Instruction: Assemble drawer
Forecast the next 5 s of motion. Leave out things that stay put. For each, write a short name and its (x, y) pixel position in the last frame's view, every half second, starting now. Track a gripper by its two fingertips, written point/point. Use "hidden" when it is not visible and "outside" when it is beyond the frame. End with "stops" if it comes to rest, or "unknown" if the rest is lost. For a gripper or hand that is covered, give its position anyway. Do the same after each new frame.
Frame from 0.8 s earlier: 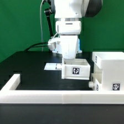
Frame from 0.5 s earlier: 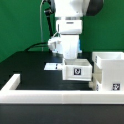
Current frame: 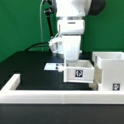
small white drawer with knob: (78, 71) (83, 71) (85, 71) (86, 72) (91, 72) (92, 72) (92, 72) (92, 72) (92, 72) (92, 72) (97, 72)
gripper: (71, 69)/(70, 69) (74, 69)/(74, 69) (74, 70)/(74, 69) (77, 70)/(77, 69) (83, 70)/(83, 70) (83, 71)/(83, 70) (85, 65)/(83, 61) (68, 64)/(66, 58) (64, 69)/(62, 63) (72, 78)/(70, 71) (76, 78)/(74, 71)

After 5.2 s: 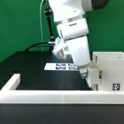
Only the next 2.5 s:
small white drawer with knob: (100, 72) (105, 72) (106, 72) (108, 72) (111, 71) (110, 72)
gripper: (84, 77)/(81, 71) (89, 77)/(86, 71) (87, 78)/(84, 71) (92, 77)/(87, 71) (94, 77)/(92, 71) (70, 77)/(69, 70)

